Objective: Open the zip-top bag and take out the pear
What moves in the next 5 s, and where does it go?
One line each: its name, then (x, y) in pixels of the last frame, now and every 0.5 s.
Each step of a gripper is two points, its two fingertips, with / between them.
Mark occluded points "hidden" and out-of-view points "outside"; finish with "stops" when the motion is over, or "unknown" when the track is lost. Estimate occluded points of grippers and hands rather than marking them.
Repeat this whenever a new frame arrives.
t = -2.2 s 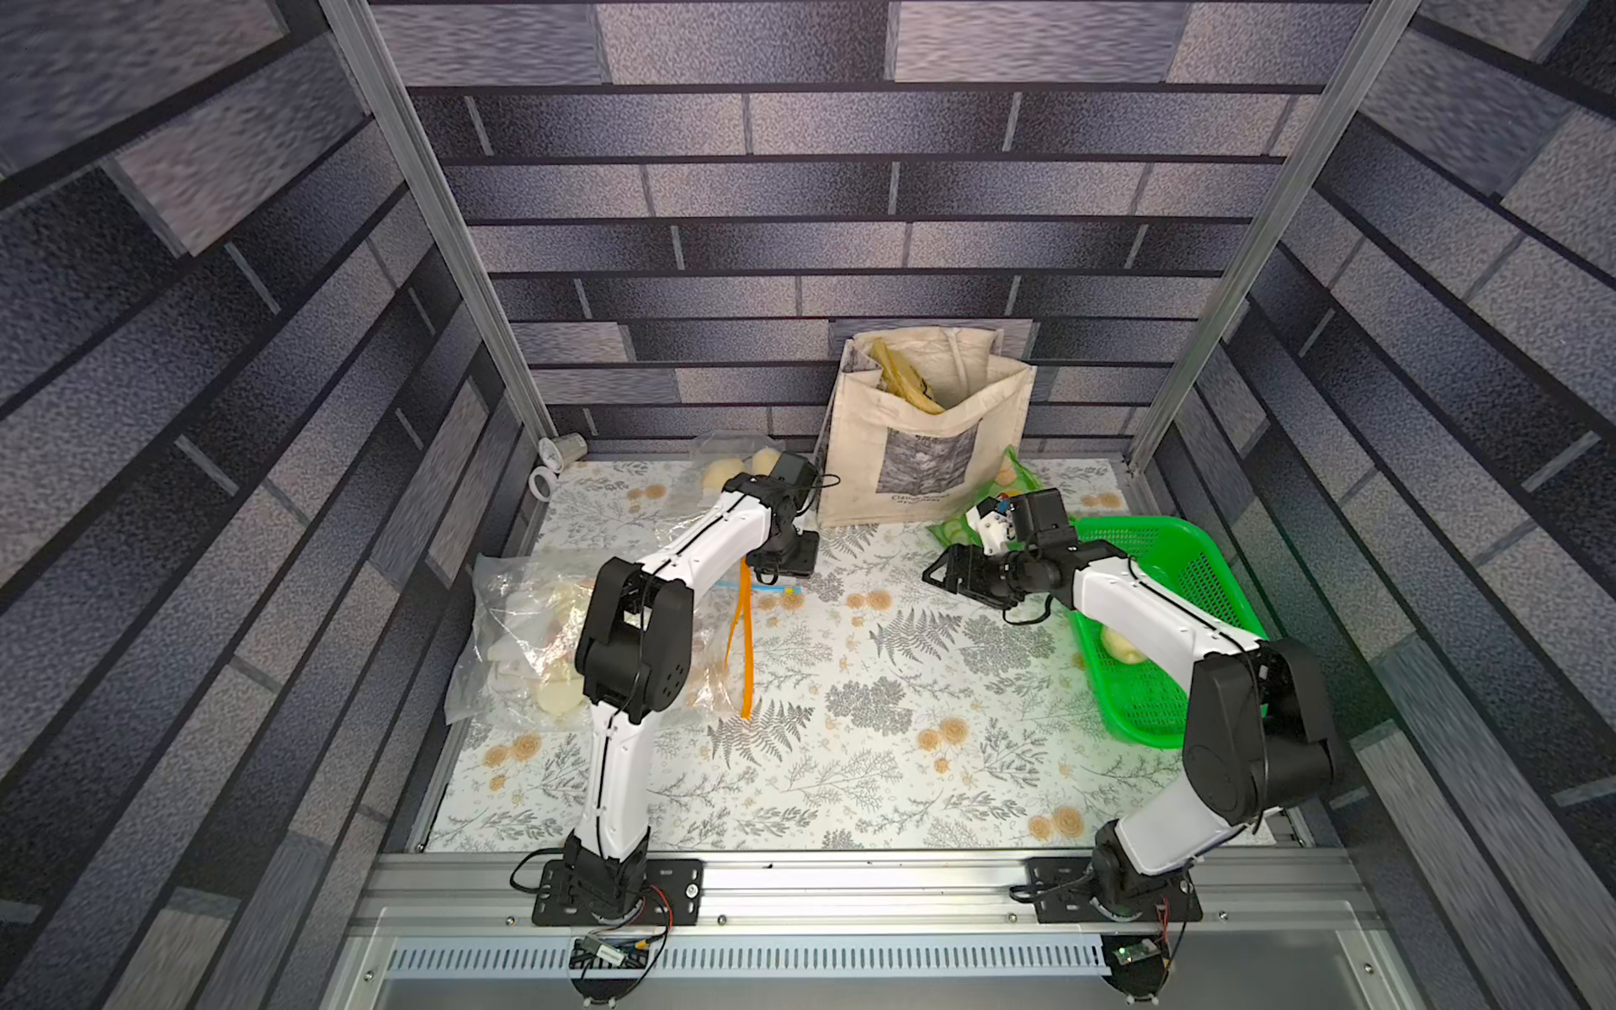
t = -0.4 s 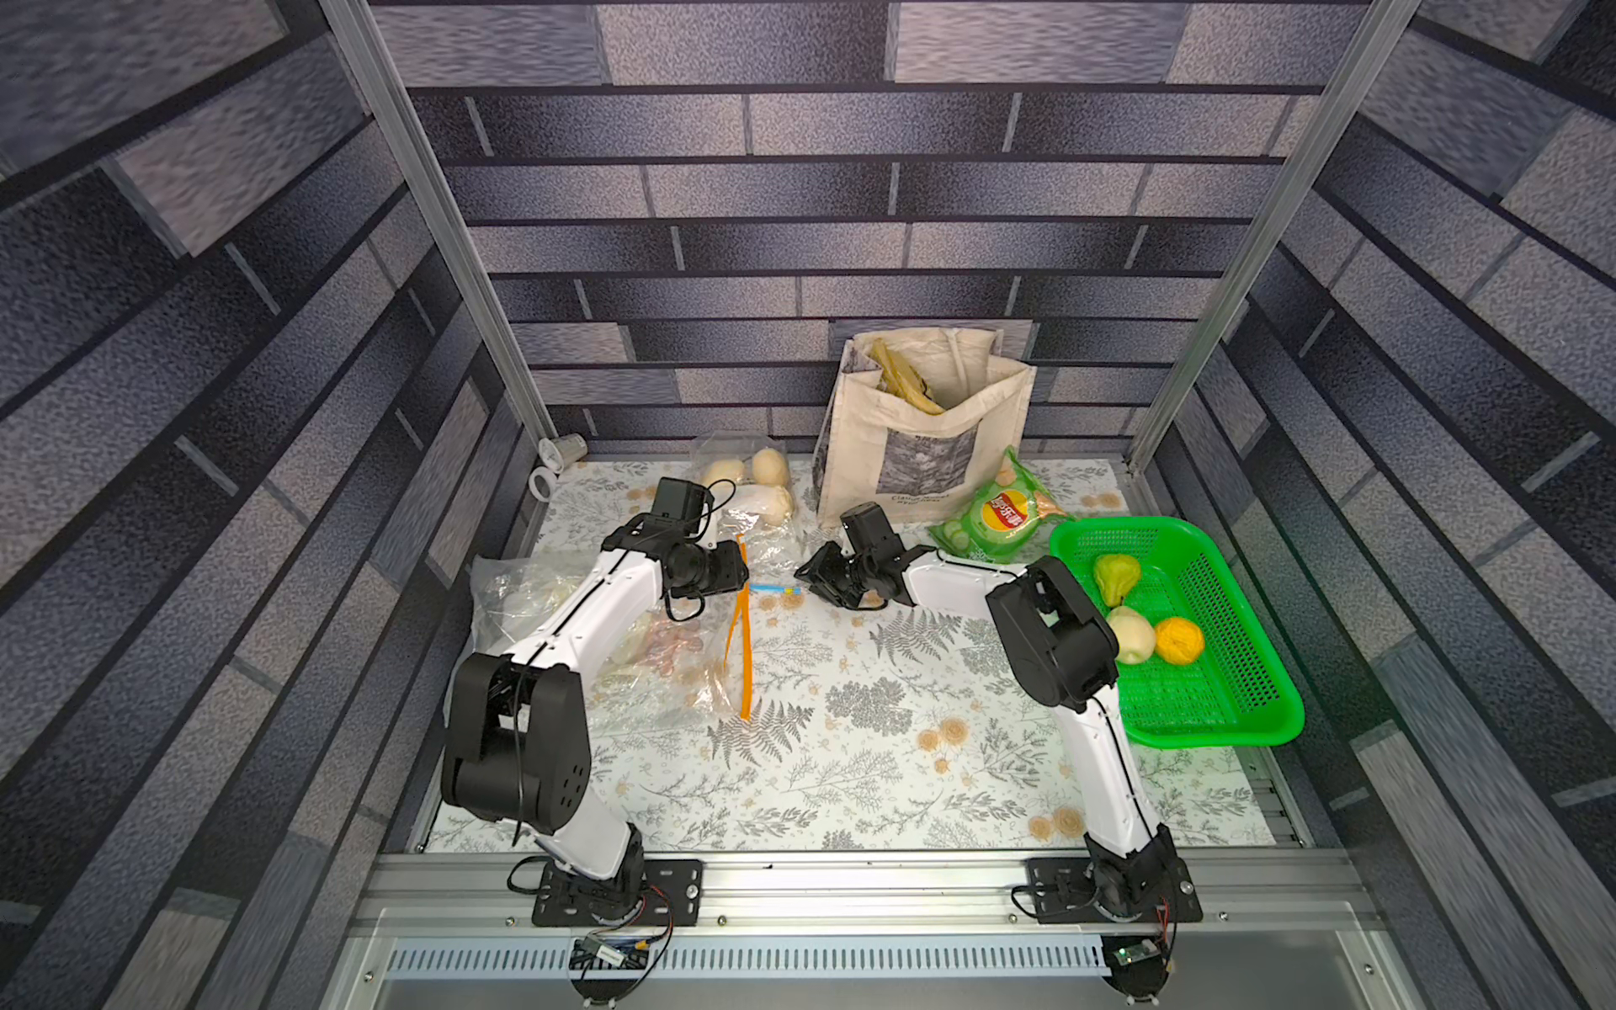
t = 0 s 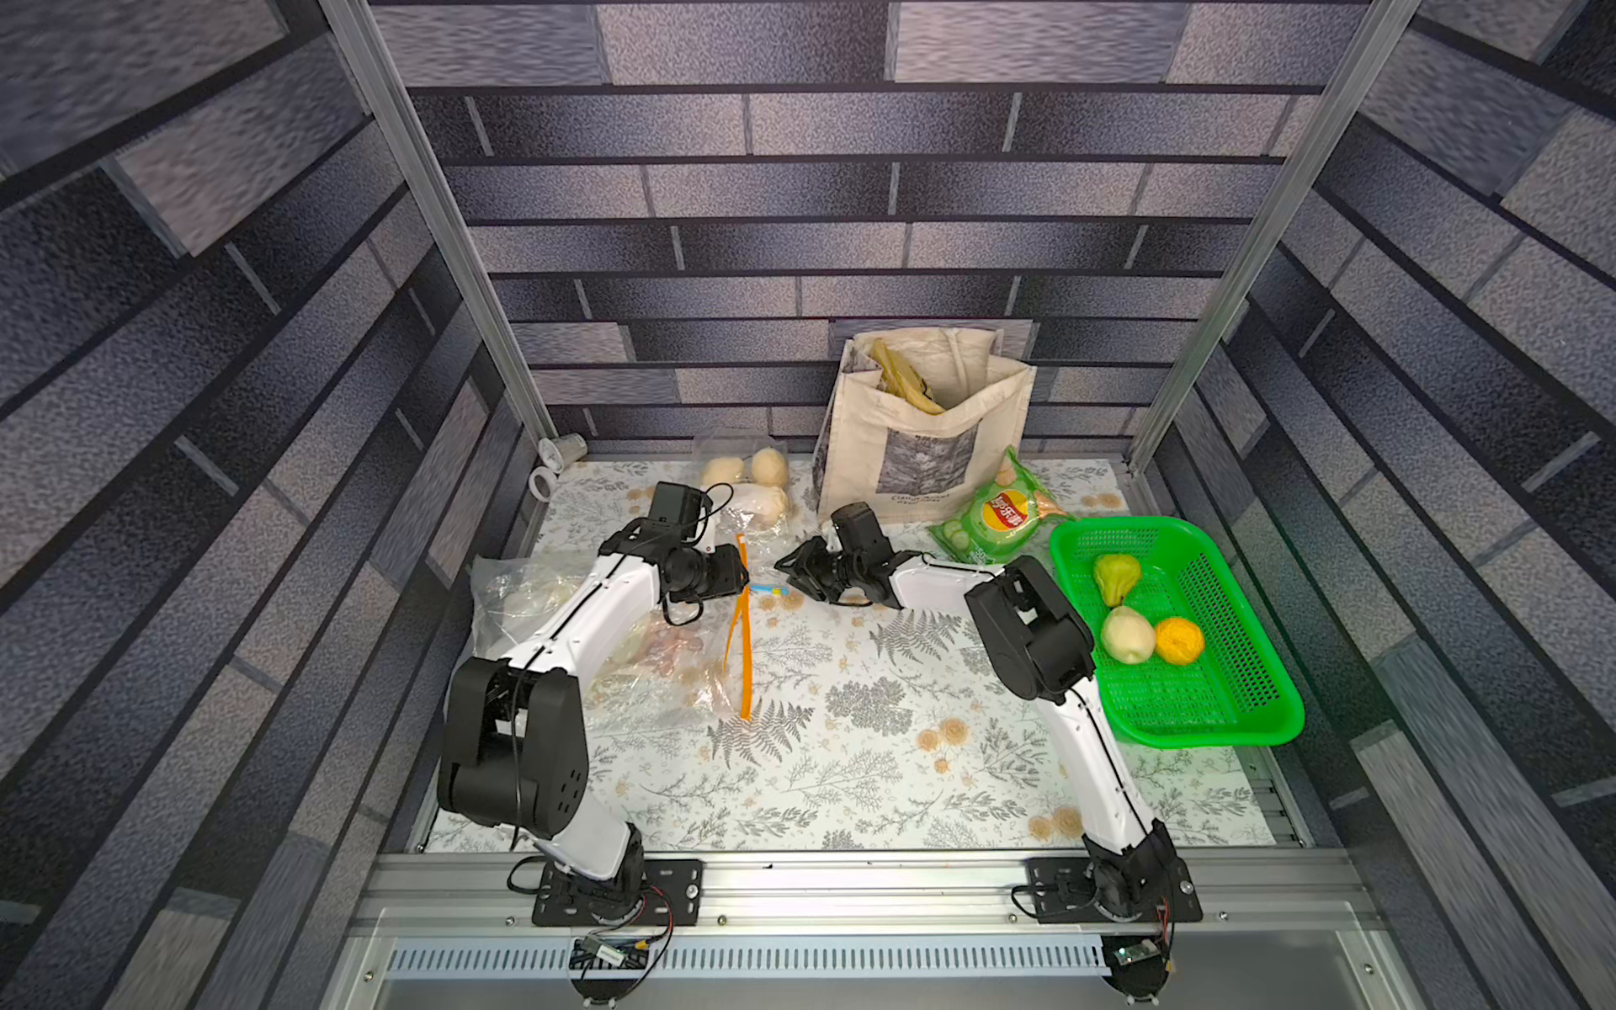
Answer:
clear blue-zip bag with pale pears: (752, 515) (752, 515) (752, 515) (752, 515) (754, 515) (761, 516) (791, 525) (826, 560) (838, 595) (846, 611) (848, 614)
clear orange-zip bag with food: (649, 644) (649, 644) (649, 644) (649, 644) (648, 650) (645, 667) (644, 704) (654, 732) stops
robot's left gripper: (723, 583)/(747, 578) (723, 590)/(748, 585) (721, 595)/(746, 590) (720, 593)/(746, 588) (715, 587)/(741, 583) (705, 584)/(732, 579) (702, 574)/(730, 570) (711, 571)/(740, 569) (775, 554)/(804, 559) (781, 585)/(816, 586) (778, 651)/(808, 643)
robot's right gripper: (775, 565)/(786, 579) (772, 561)/(783, 573) (768, 556)/(778, 568) (776, 572)/(776, 572) (777, 567)/(777, 567) (812, 490)/(812, 490) (836, 469)/(836, 469) (896, 516)/(896, 516) (938, 576)/(939, 576) (943, 615)/(973, 618) (940, 626)/(968, 629)

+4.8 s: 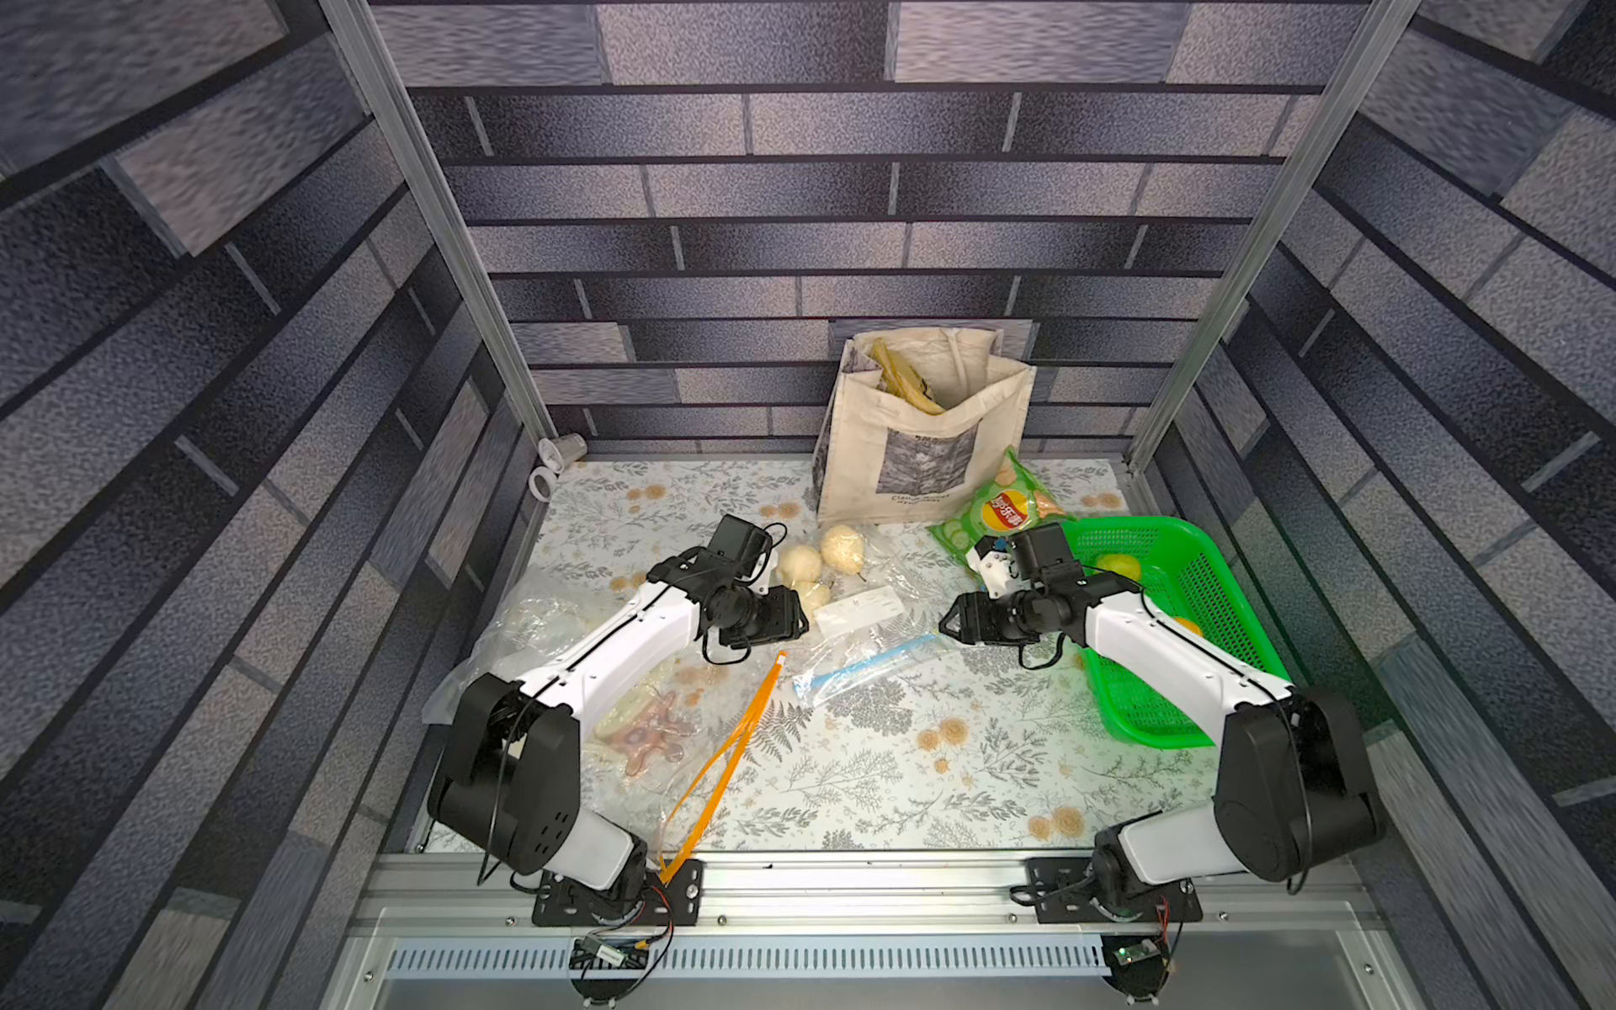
clear blue-zip bag with pale pears: (848, 614) (848, 614) (848, 614) (848, 614) (852, 609) (856, 591) (861, 583) (860, 582) (852, 579) stops
robot's left gripper: (773, 634)/(807, 629) (778, 669)/(809, 656) (787, 678)/(816, 666) (774, 687)/(811, 673) (799, 668)/(816, 662) (819, 599)/(820, 599) (811, 584)/(811, 584) (802, 580)/(802, 580) (793, 579)/(793, 579) stops
robot's right gripper: (942, 626)/(971, 629) (936, 623)/(964, 625) (940, 620)/(968, 624) (939, 616)/(967, 621) (939, 606)/(964, 613) (942, 590)/(962, 598) (962, 583)/(981, 596) (969, 579)/(983, 584) (944, 577)/(953, 576) (934, 602)/(947, 603) (931, 601)/(942, 607)

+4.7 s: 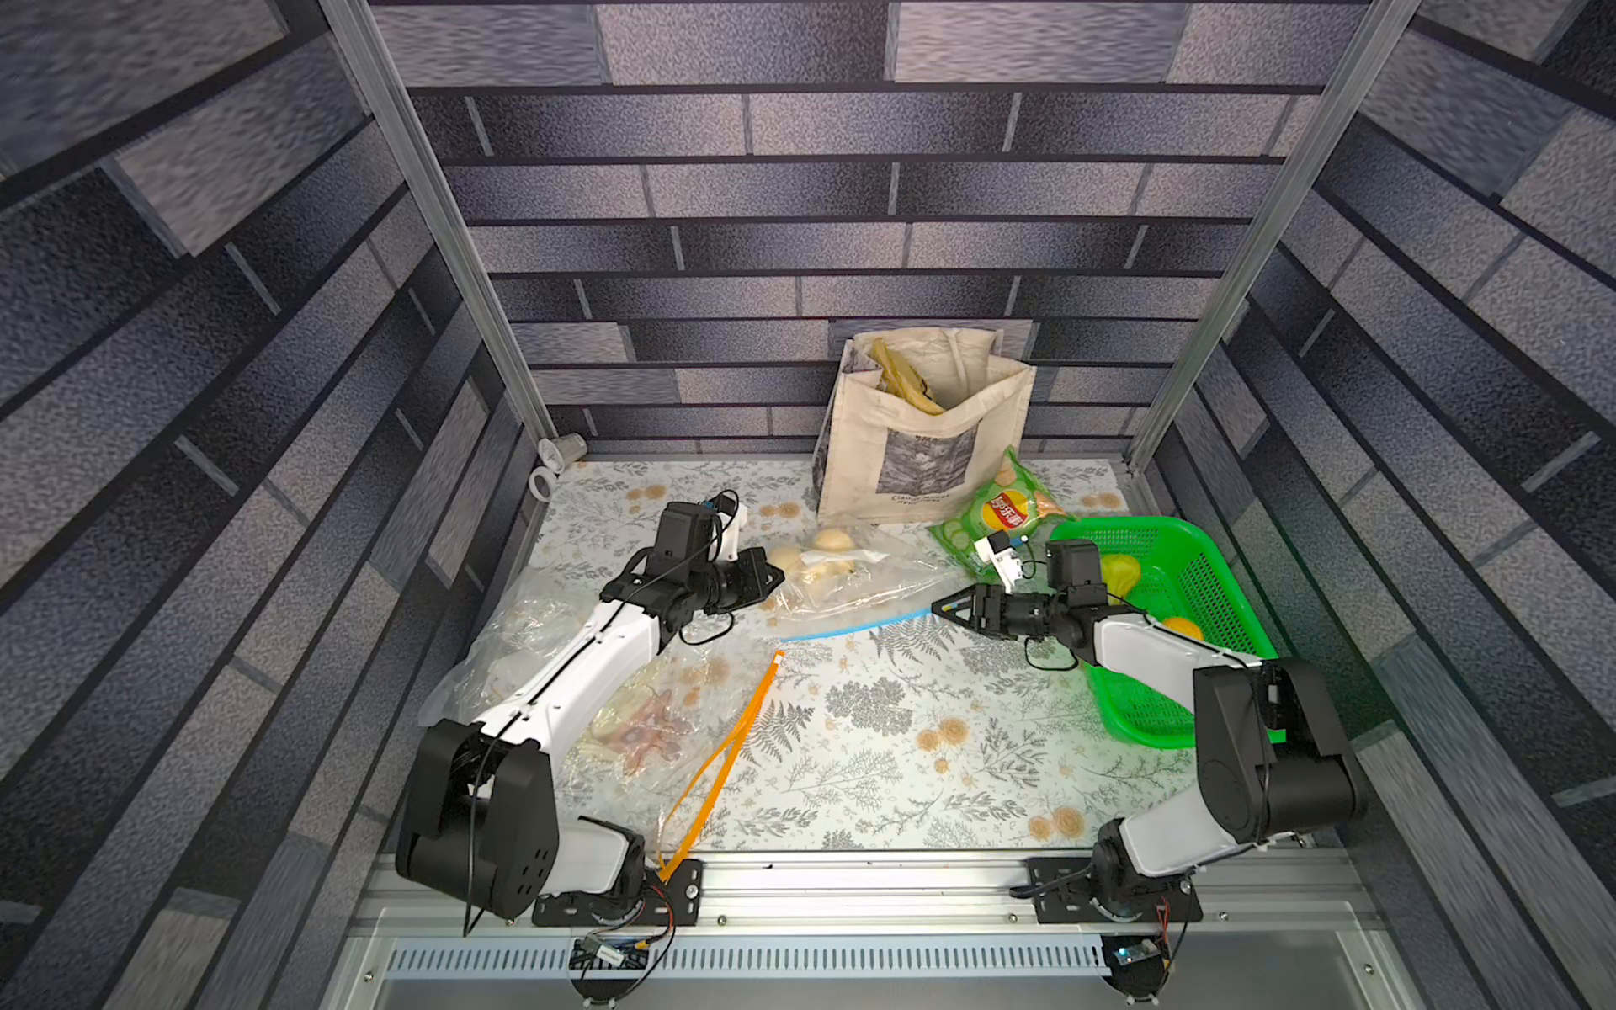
robot's left gripper: (782, 577)/(783, 576) (780, 584)/(781, 584) (781, 586)/(783, 585) (780, 589)/(782, 589) (797, 597)/(805, 596) (777, 627)/(817, 622) (776, 659)/(817, 645) (798, 630)/(802, 629) (785, 590)/(786, 590) (772, 604)/(772, 604) (769, 601)/(770, 600)
robot's right gripper: (931, 608)/(944, 613) (933, 597)/(944, 601) (937, 599)/(944, 603) (946, 601)/(946, 601) (964, 615)/(965, 615) (955, 609)/(955, 609) (938, 589)/(938, 589) (937, 575)/(938, 576) (930, 587)/(952, 587) (924, 564)/(938, 551) (930, 594)/(945, 571)

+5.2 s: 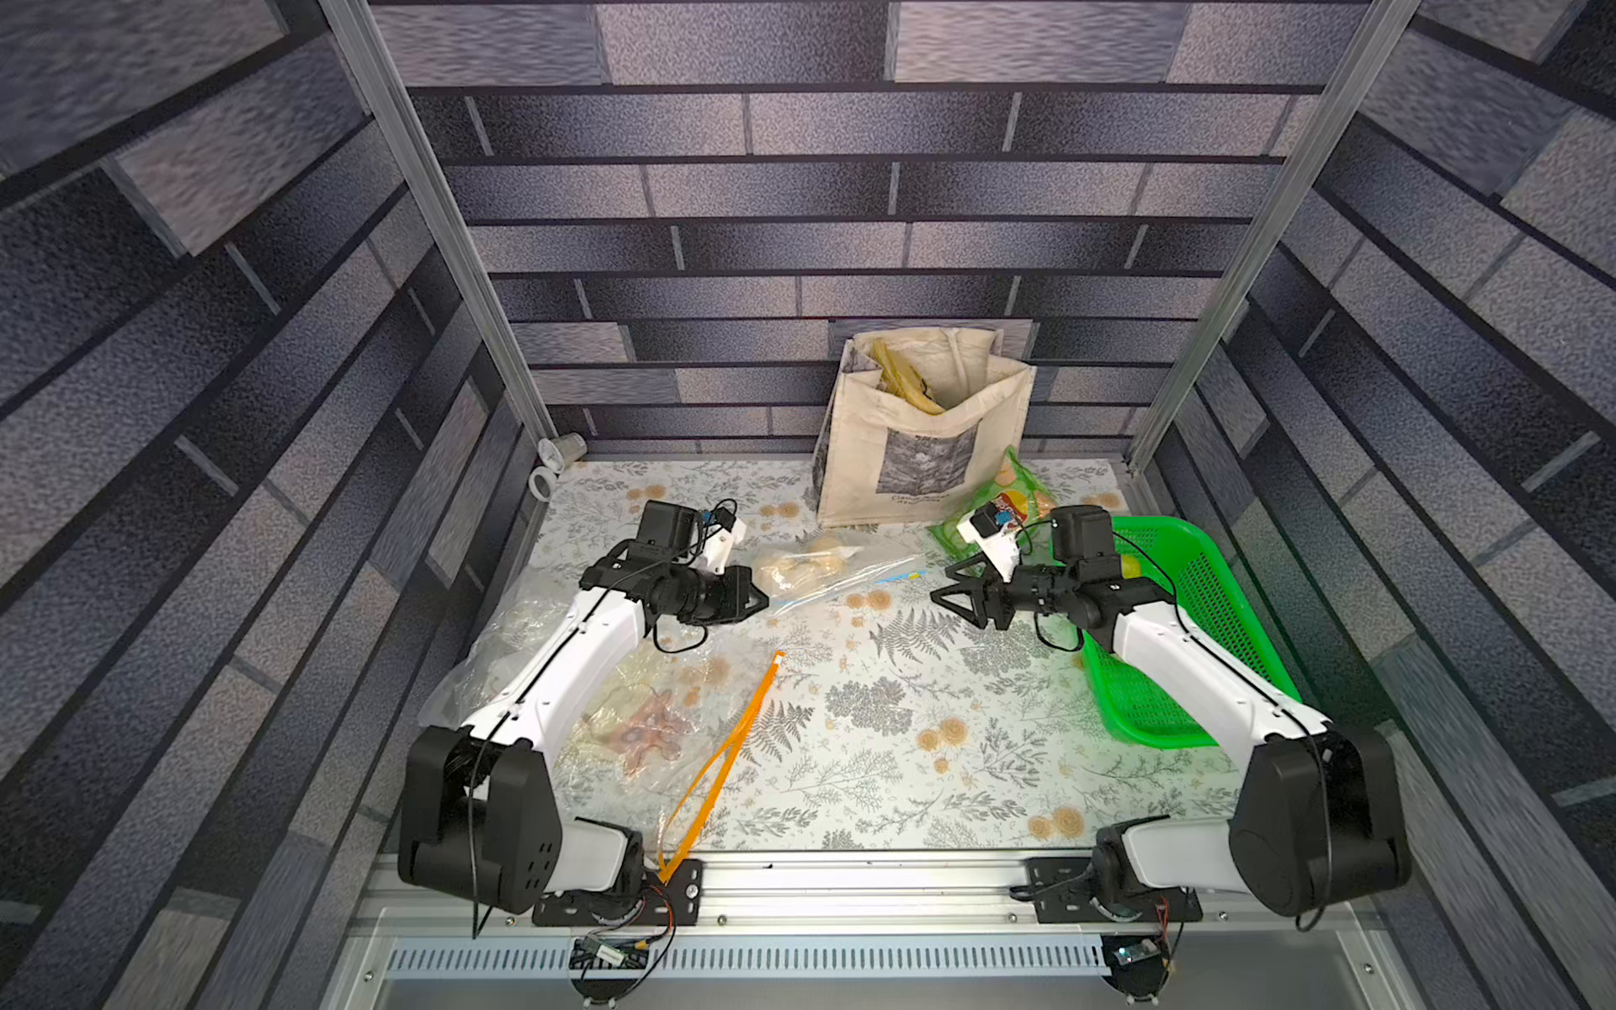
robot's left gripper: (765, 603)/(766, 603) (760, 608)/(761, 608) (759, 609)/(760, 609) (758, 611)/(760, 610) (737, 607)/(769, 602) (709, 576)/(751, 571) (777, 613)/(809, 598) (847, 634)/(875, 622) (862, 604)/(891, 589) (821, 601)/(861, 602) (856, 616)/(873, 643)
robot's right gripper: (932, 596)/(945, 574) (927, 590)/(937, 569) (911, 603)/(918, 582) (908, 597)/(911, 585) (907, 593)/(907, 593) stops

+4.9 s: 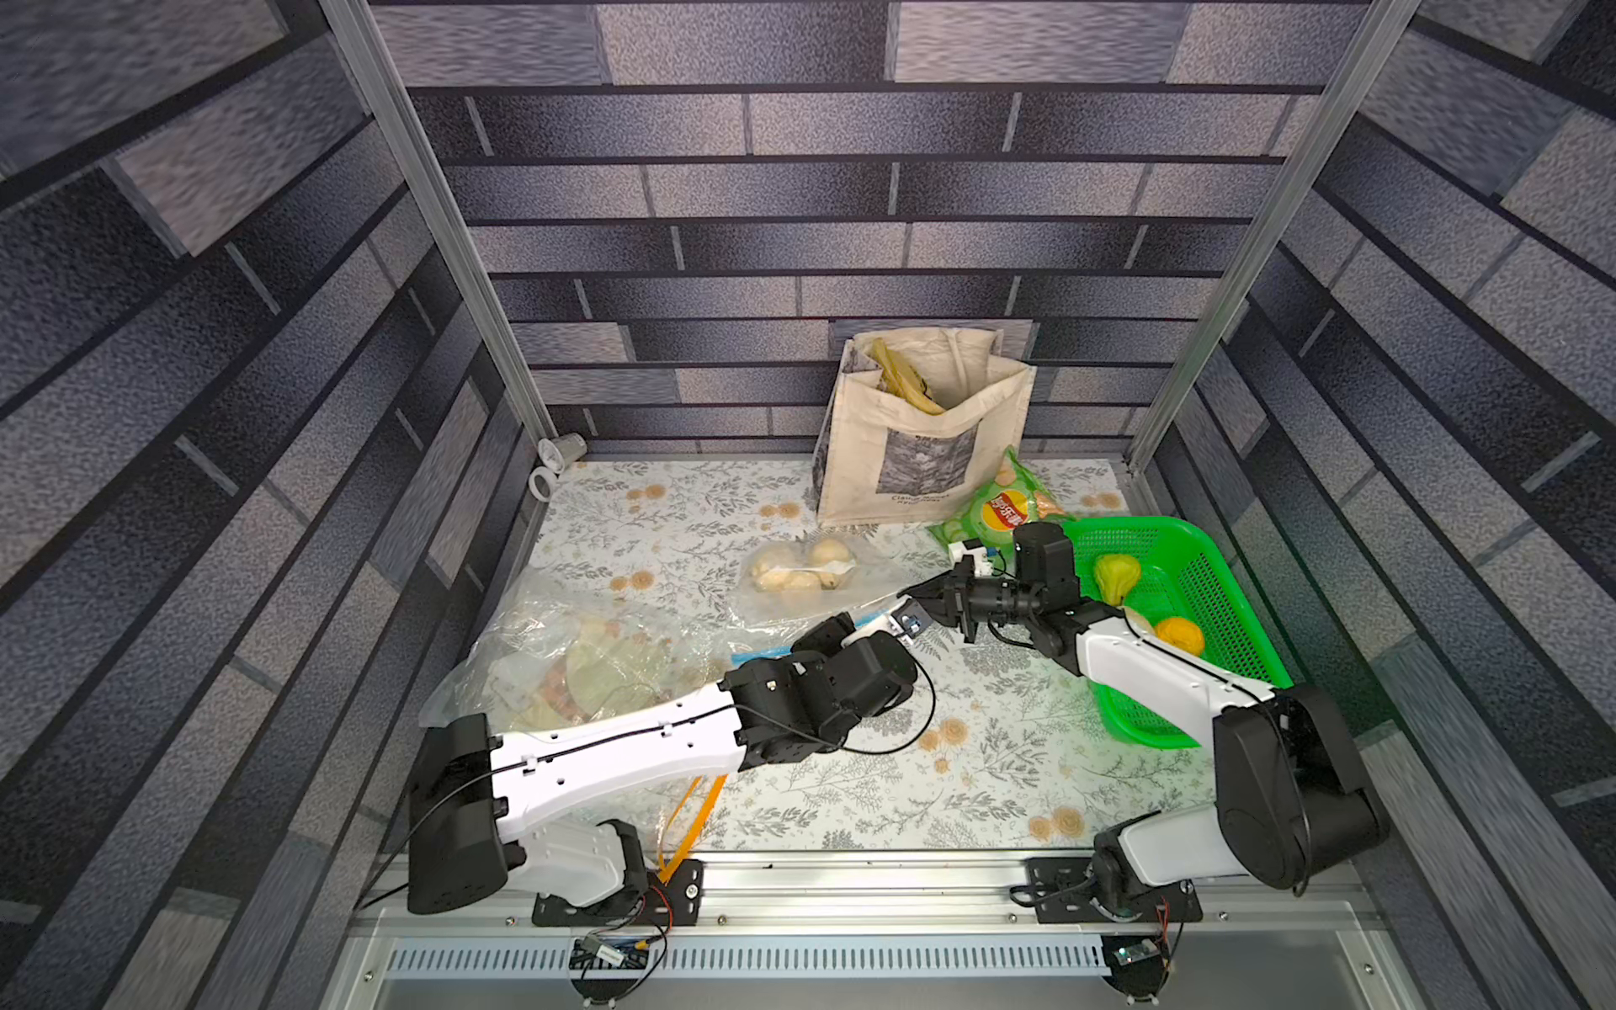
clear blue-zip bag with pale pears: (813, 588) (813, 586) (817, 586) (820, 588) (821, 588) (821, 588) (821, 588) (821, 585) (821, 585) (809, 618) (794, 643)
robot's left gripper: (844, 615)/(864, 640) (899, 614)/(910, 639) (904, 623)/(909, 636) (924, 626)/(926, 636) (918, 612)/(920, 620) (920, 608)/(921, 616) (909, 597)/(911, 606) (913, 589)/(914, 595) (913, 593)/(913, 596) (841, 551)/(845, 555) (764, 511)/(768, 516)
robot's right gripper: (897, 595)/(897, 596) (899, 585)/(899, 585) (906, 580)/(906, 580) (907, 582)/(907, 583) (910, 581)/(910, 581) (911, 582)/(911, 583) (911, 582)/(911, 583) (913, 580)/(913, 581) (913, 563)/(914, 588) (924, 520)/(937, 542) (932, 533)/(950, 529)

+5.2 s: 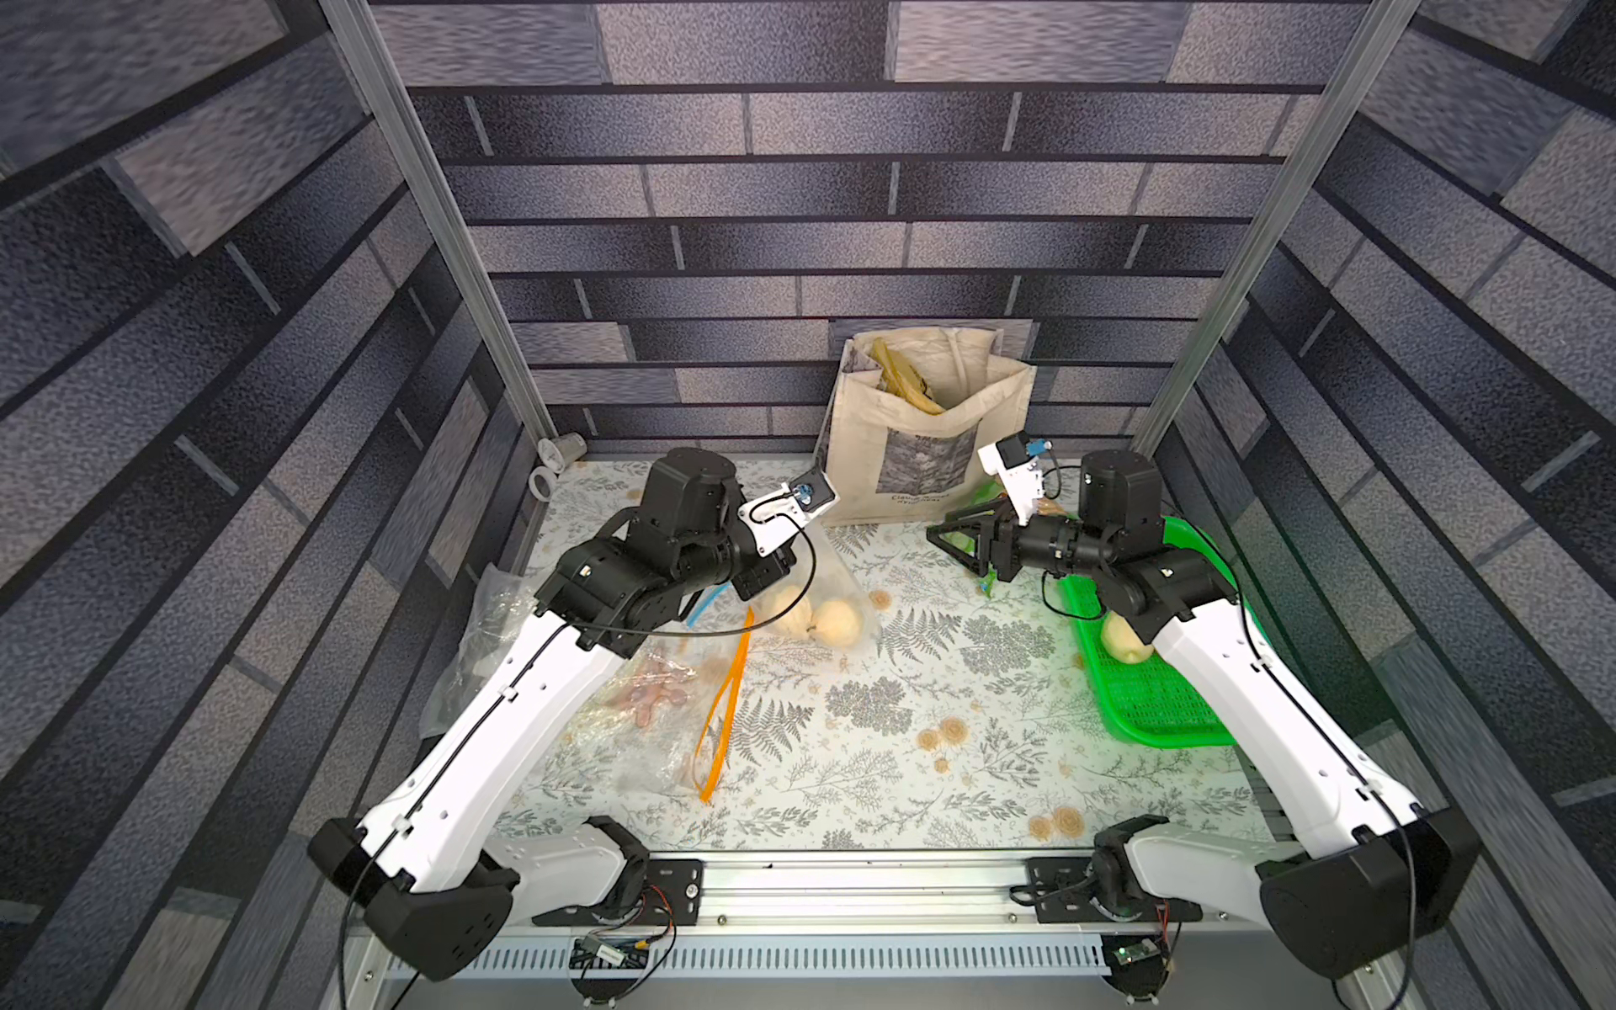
clear blue-zip bag with pale pears: (795, 598) (804, 593) (810, 593) (813, 591) (813, 580) stops
robot's left gripper: (796, 524)/(799, 530) (839, 531)/(841, 537) (848, 538)/(850, 543) (849, 540)/(850, 545) (825, 505)/(846, 564) (835, 494)/(853, 531) (826, 473)/(843, 498) (810, 462)/(833, 492) (802, 453)/(831, 491) (802, 469)/(832, 514) (827, 479)/(851, 518)
robot's right gripper: (930, 532)/(947, 519) (915, 541)/(929, 516) (882, 550)/(891, 524) (853, 544)/(857, 530) (845, 506)/(845, 506) stops

